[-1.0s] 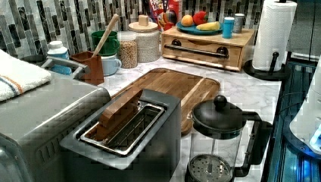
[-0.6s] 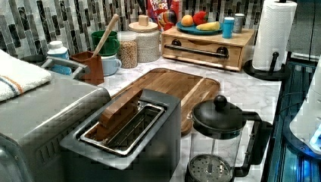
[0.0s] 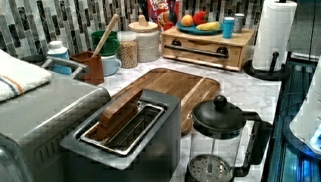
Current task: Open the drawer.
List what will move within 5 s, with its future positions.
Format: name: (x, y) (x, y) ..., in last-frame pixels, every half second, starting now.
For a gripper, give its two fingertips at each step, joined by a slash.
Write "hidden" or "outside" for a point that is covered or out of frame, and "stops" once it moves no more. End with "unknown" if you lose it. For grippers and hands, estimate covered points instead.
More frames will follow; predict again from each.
robot gripper: (147, 22)/(172, 13) (161, 30)/(177, 21) (173, 30)/(186, 21) (181, 31)/(192, 22) (179, 38)/(188, 29) (178, 45)/(186, 36) (181, 54)/(189, 45) (186, 62)/(193, 52) (186, 64)/(194, 53) (185, 63)/(193, 53) (182, 64)/(192, 54)

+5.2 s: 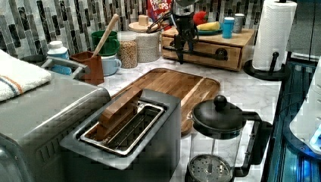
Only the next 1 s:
wooden drawer with black handle: (206, 47) (198, 55) (193, 60)
robot gripper: (181, 64)/(192, 54) (164, 74)/(176, 64) (154, 80)/(167, 70)

